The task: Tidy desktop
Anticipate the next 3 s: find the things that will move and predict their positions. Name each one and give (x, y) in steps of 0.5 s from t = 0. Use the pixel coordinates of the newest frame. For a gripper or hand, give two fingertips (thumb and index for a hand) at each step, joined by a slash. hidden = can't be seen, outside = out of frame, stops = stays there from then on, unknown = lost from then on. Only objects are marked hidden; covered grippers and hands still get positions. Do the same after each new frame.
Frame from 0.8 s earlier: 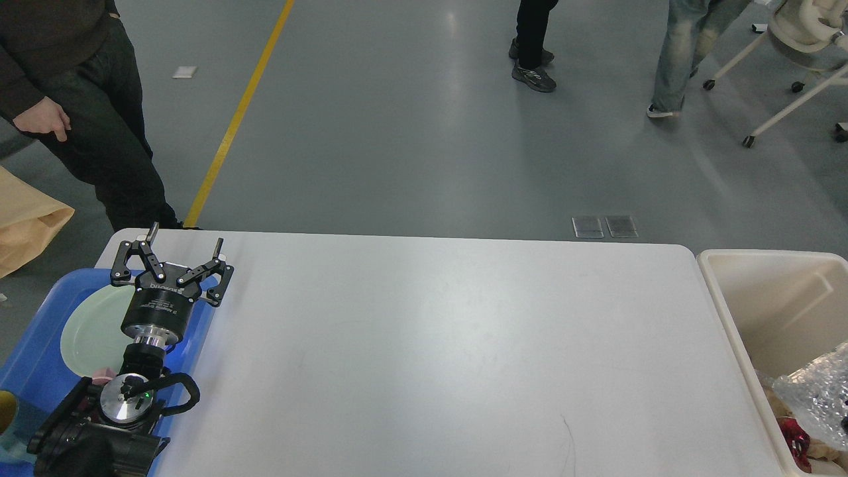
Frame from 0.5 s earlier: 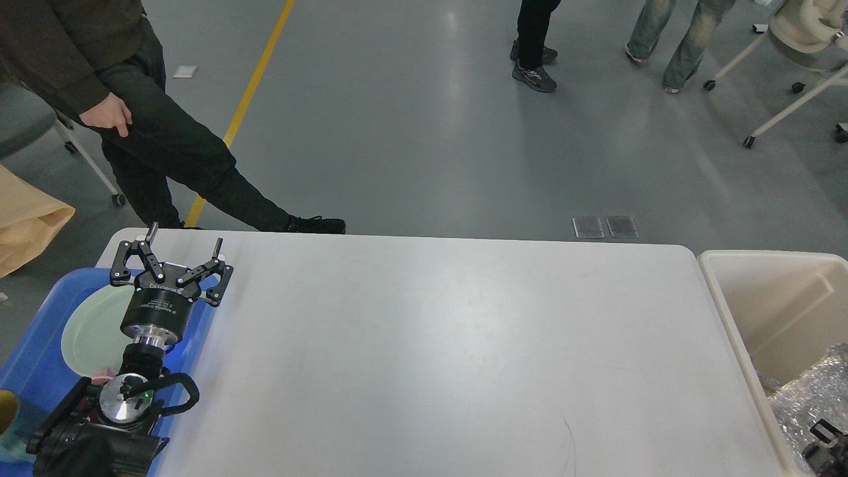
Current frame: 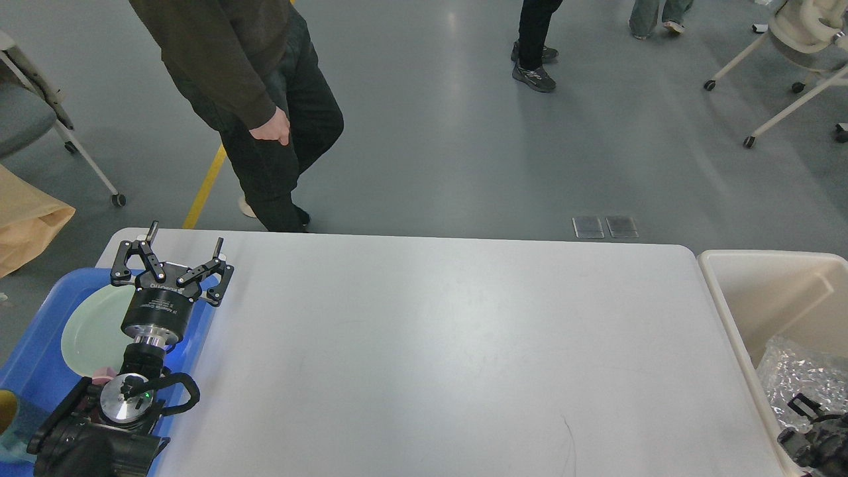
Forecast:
crinkled silver foil bag: (804, 386) (807, 394) (809, 402) (810, 403) (811, 405) (822, 358) (818, 277)
brown paper bag: (804, 419) (804, 419) (804, 419) (804, 419) (804, 419) (803, 381) (808, 334)
hand on the left: (288, 133)/(284, 144) (347, 138)/(340, 148) (406, 143)/(397, 152) (441, 169)/(435, 177) (537, 112)/(532, 117) (593, 92)/(588, 96) (583, 125)/(576, 131)
hand on the right: outside outside (530, 25)/(526, 33) (677, 159)/(680, 174) (772, 327)/(785, 340) (794, 347)/(814, 353) (790, 250)/(812, 264)
robot's right gripper: (814, 407)/outside (817, 371)/outside (786, 319)/outside (690, 252)/(735, 289) (702, 177)/(675, 227) (741, 215)/(682, 240) (717, 213)/(661, 239)

